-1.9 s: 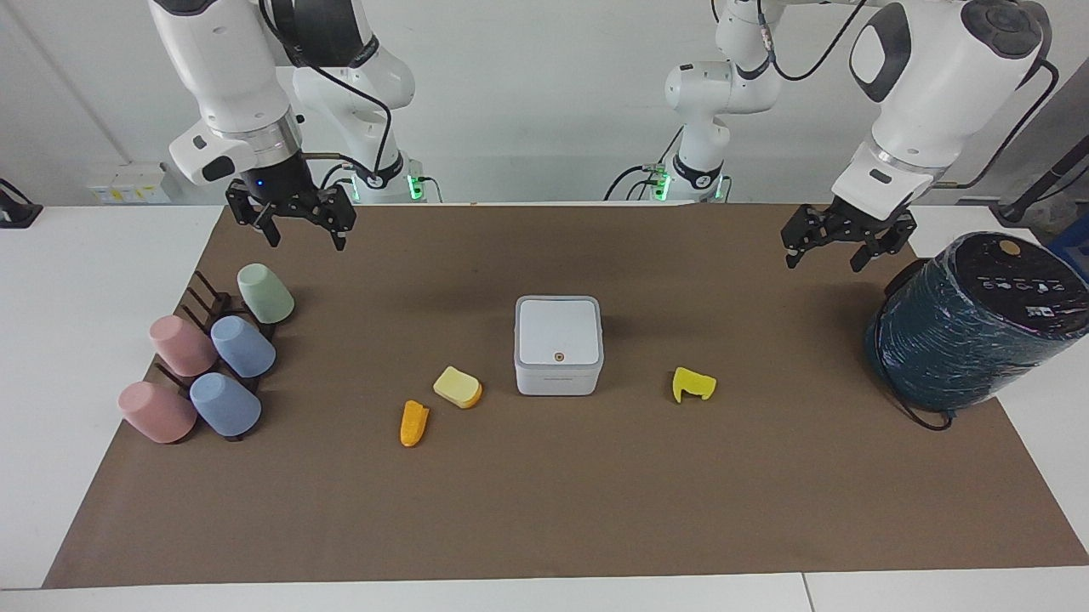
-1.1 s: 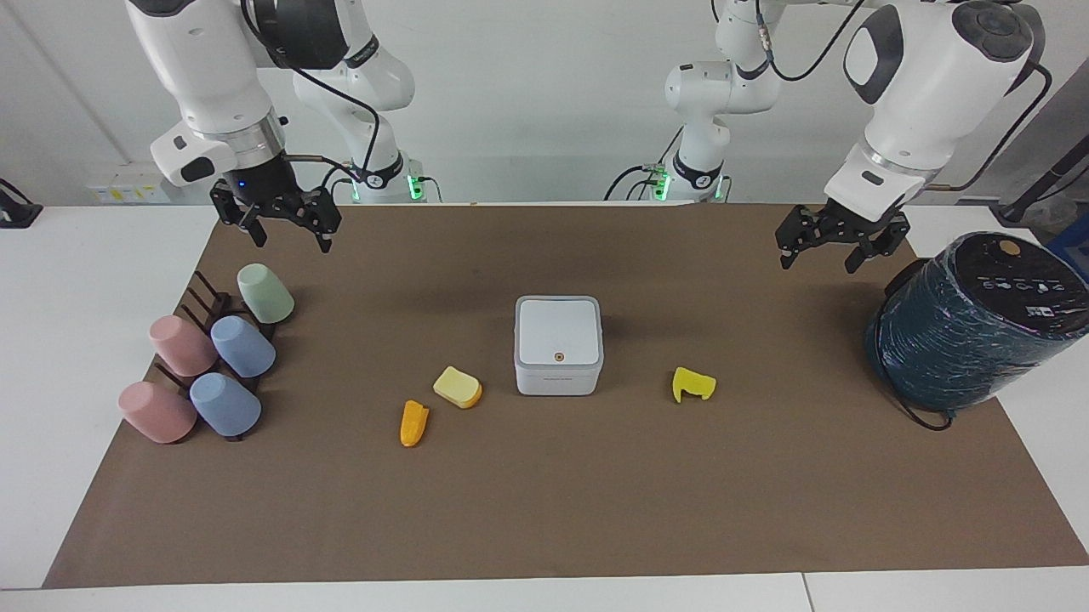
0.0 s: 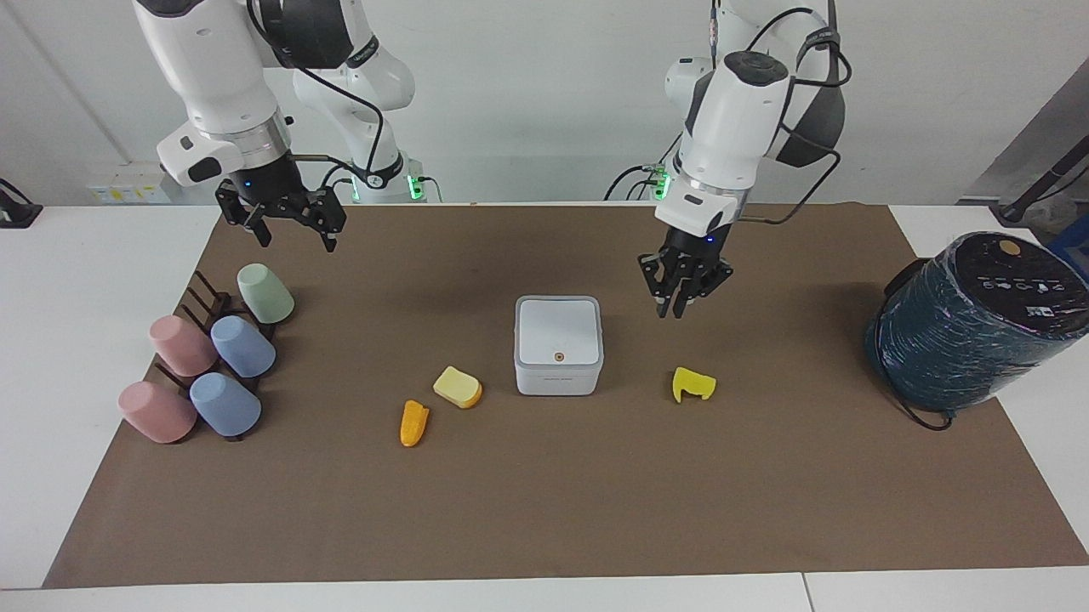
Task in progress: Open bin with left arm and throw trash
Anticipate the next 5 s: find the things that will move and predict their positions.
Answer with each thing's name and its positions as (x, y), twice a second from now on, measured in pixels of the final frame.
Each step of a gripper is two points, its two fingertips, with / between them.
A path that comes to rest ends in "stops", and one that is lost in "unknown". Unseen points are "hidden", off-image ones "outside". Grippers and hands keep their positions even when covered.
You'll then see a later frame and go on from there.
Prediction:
orange food scrap: (413, 423) (413, 423) (413, 423) (413, 423) (411, 424) (406, 415) (433, 376) (499, 346) (530, 343) (541, 350) (534, 355)
robot's left gripper: (663, 314)/(678, 314) (597, 333)/(607, 334) (570, 329)/(579, 330) (549, 344)/(558, 345) (557, 339)/(566, 340) (637, 345)/(660, 344) (671, 365)/(721, 364) (680, 375)/(727, 373) (673, 392)/(718, 389) (675, 392)/(710, 390) (690, 392)/(694, 392)
robot's right gripper: (269, 243)/(329, 247) (296, 303)/(355, 304) (337, 382)/(390, 382) (359, 413)/(410, 411) (382, 423)/(430, 421) (395, 421)/(415, 421) (424, 374)/(446, 372) (493, 345)/(515, 344) (534, 333)/(555, 332) (528, 336)/(570, 333) (490, 340)/(544, 338)

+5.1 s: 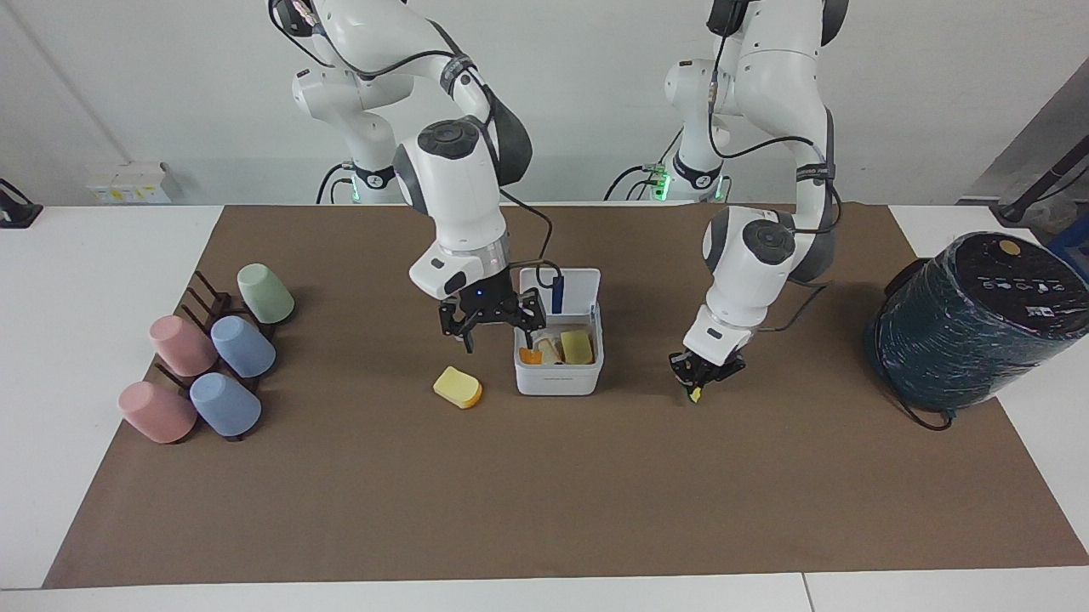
pale yellow food chunk: (458, 388) (458, 388) (458, 388) (458, 388) (460, 391) (472, 388) (523, 358) (555, 340) (561, 332) stops
curved yellow scrap: (694, 388) (665, 367) (573, 333) (571, 336) (573, 343) stops
robot's left gripper: (692, 392)/(695, 391) (659, 369)/(663, 369) (568, 333)/(578, 333) (545, 327)/(595, 325) (611, 340)/(663, 335) (732, 325)/(789, 326) (812, 267)/(875, 271) (809, 261)/(871, 265) (807, 265)/(869, 268) (813, 266)/(875, 269) (817, 267)/(878, 269)
robot's right gripper: (473, 349)/(528, 346) (434, 376)/(486, 361) (424, 389)/(467, 362) (430, 406)/(465, 373) (447, 400)/(461, 386) (455, 388)/(459, 385) (511, 354)/(516, 352) (554, 330)/(564, 325) (530, 334)/(576, 312) (434, 337)/(490, 321) (342, 293)/(404, 286)

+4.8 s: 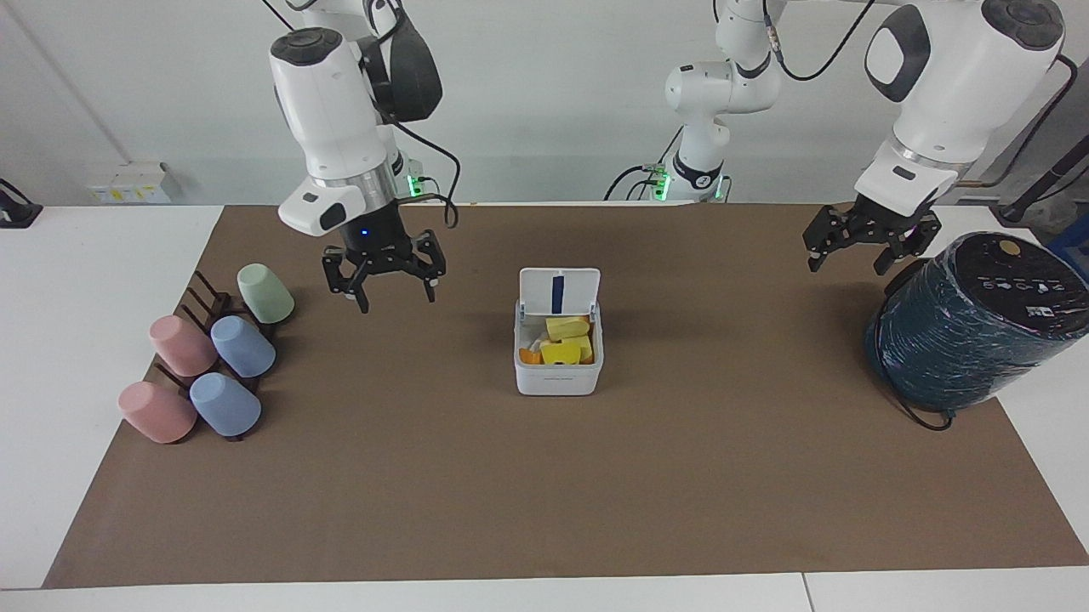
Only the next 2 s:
robot's right gripper: (369, 309)/(429, 299) (302, 275)/(364, 272) (255, 240)/(316, 243) (252, 234)/(314, 238) (263, 234)/(325, 237)

